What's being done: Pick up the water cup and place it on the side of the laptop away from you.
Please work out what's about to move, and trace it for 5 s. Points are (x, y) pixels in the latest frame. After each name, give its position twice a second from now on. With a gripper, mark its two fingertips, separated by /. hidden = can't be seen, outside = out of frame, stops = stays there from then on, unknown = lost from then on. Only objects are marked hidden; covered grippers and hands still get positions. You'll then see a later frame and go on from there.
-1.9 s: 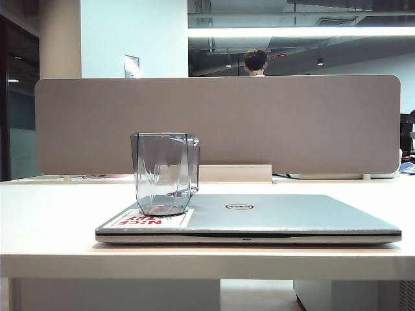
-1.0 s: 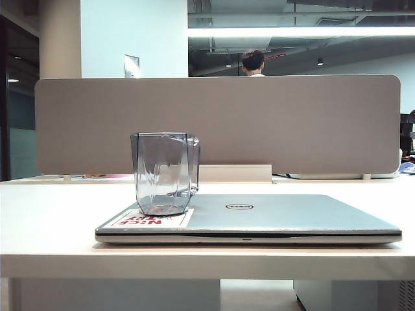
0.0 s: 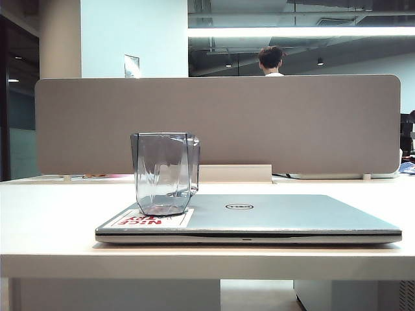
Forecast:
clear plastic cup: (165, 173) (165, 173) (165, 173) (165, 173) (165, 173) (165, 173) (165, 173) (165, 173) (166, 167) (175, 124) (209, 107)
robot's right gripper: outside (380, 74)/(380, 74) (287, 126)/(293, 128) (237, 146)/(248, 150) (217, 160)/(228, 163) (193, 166)/(203, 169) (190, 165)/(201, 168) (185, 161)/(196, 164) (189, 165)/(192, 166) (194, 132)/(195, 132) (232, 105)/(233, 105)

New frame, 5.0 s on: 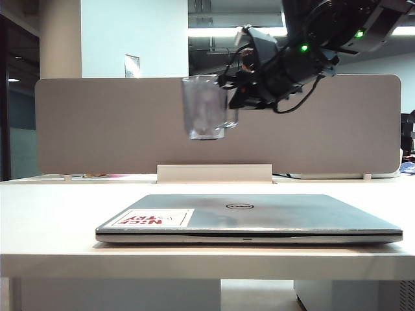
clear plastic cup: (208, 107) (261, 116) (259, 150) (255, 154) (252, 166) (252, 172) stops
robot's right gripper: (231, 105)/(232, 105) (279, 114)/(280, 114) (276, 142)/(277, 142) (270, 147)/(270, 147) (267, 161)/(268, 161) (267, 168)/(268, 168) (263, 175)/(268, 175) (266, 168)/(273, 168) (272, 172)/(278, 173) (277, 173)/(277, 173) (248, 170)/(248, 170)

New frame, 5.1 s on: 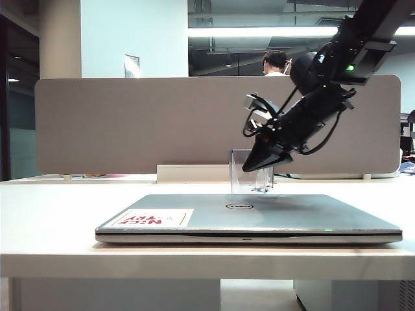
robot's right gripper: (242, 169)/(242, 169) (233, 160)/(233, 160) (228, 149)/(228, 149) (279, 94)/(279, 94) (351, 102)/(351, 102) (392, 103)/(392, 103) outside outside outside outside outside

